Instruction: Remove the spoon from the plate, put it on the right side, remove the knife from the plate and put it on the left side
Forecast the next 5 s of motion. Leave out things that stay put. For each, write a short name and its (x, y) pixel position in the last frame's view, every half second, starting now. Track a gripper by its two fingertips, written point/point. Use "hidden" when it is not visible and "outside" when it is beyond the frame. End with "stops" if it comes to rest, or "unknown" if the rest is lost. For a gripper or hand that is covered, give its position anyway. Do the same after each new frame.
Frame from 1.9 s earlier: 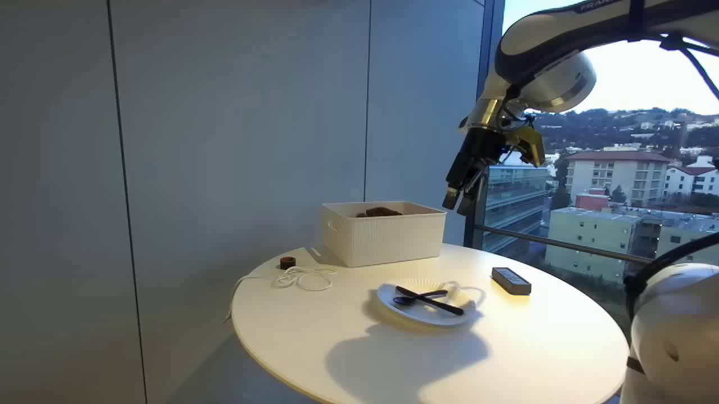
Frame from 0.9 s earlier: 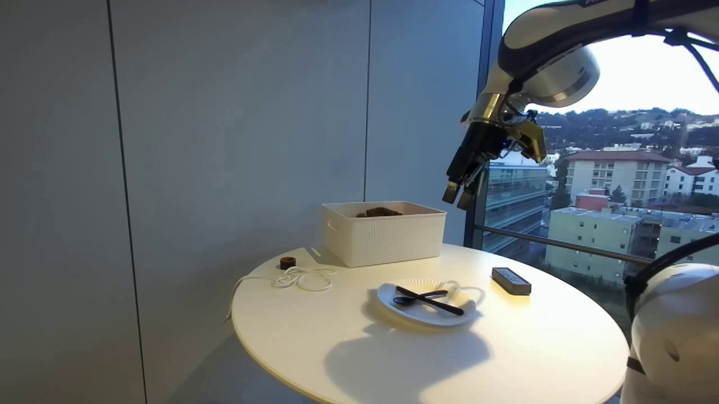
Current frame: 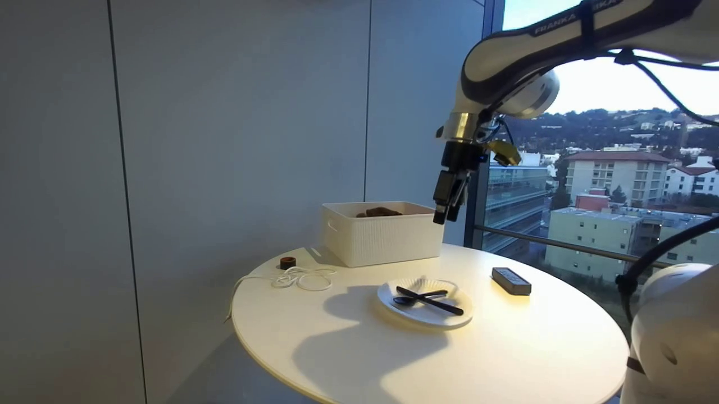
black plastic spoon: (418, 297) (418, 297) (418, 297) (418, 297) (418, 297) (418, 297) (419, 295) (422, 286) (425, 273) (438, 250) (454, 246)
gripper: (451, 221)/(439, 224) (453, 254)/(451, 263) (454, 278)/(460, 290) (432, 279)/(440, 296) (430, 280)/(437, 296) (431, 287)/(438, 301) (430, 292)/(432, 298) (433, 289)/(434, 292) (438, 275)/(438, 277) (448, 248)/(446, 249) (464, 251)/(461, 252)

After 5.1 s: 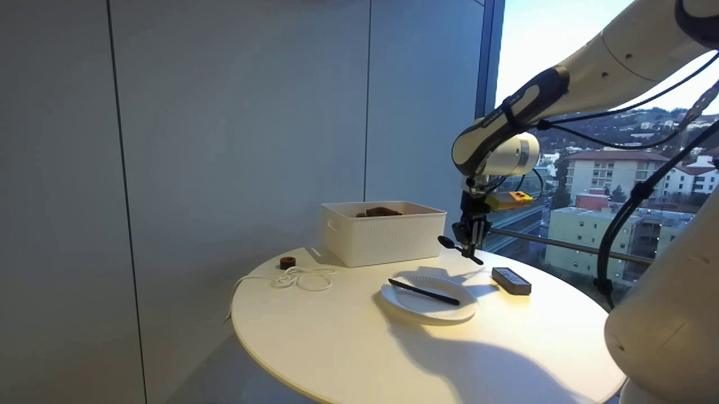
black plastic spoon: (460, 249) (465, 268) (465, 279) stops
black plastic knife: (425, 292) (425, 292) (425, 292) (425, 292) (425, 292) (425, 292) (424, 291) (424, 287) (424, 278) (397, 277) (380, 291)
gripper: (470, 256)/(466, 257) (476, 272)/(471, 273) (473, 255)/(457, 260) (456, 246)/(443, 253) (439, 263)/(433, 273) (427, 284)/(423, 295) (424, 293)/(423, 299) (424, 299)/(424, 300) (426, 290)/(426, 291) (400, 287)/(399, 287) (367, 297)/(367, 297)

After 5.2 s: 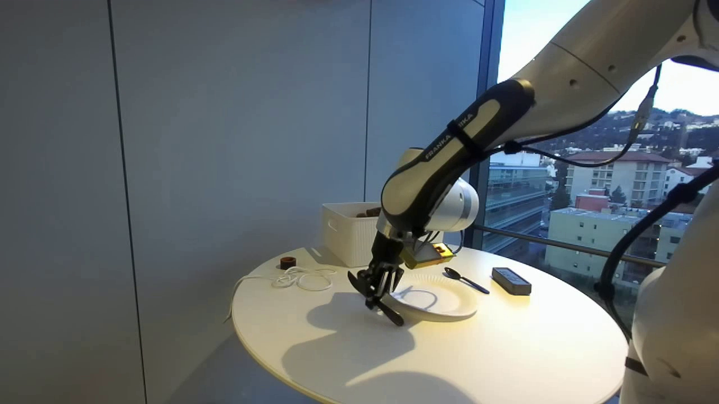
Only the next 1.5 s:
gripper: (370, 306)/(368, 307) (378, 305)/(360, 312) (378, 283)/(351, 292) (423, 227)/(393, 230)

